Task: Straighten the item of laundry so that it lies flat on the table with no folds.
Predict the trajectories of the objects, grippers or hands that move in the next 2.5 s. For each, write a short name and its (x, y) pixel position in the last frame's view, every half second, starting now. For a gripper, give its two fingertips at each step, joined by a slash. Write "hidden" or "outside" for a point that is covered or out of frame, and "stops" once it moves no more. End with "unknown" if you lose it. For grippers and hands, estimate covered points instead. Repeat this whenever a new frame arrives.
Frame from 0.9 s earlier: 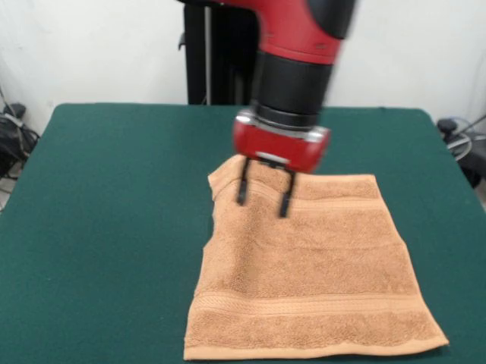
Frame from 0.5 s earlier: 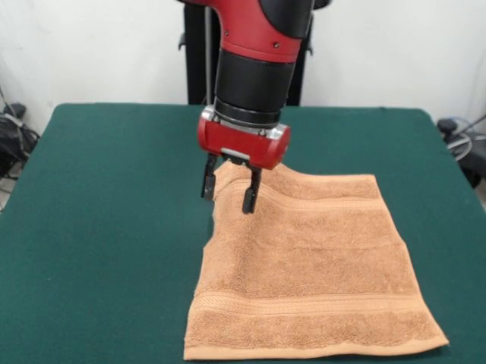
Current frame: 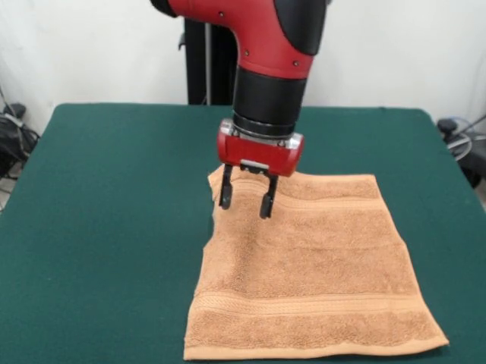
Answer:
orange towel: (308, 265) (308, 265) (301, 271) stops
robot gripper: (225, 209)/(265, 218) (227, 231)/(266, 239) (219, 250)/(258, 253) (219, 251)/(258, 253) (215, 232)/(256, 235) (190, 189)/(233, 195)

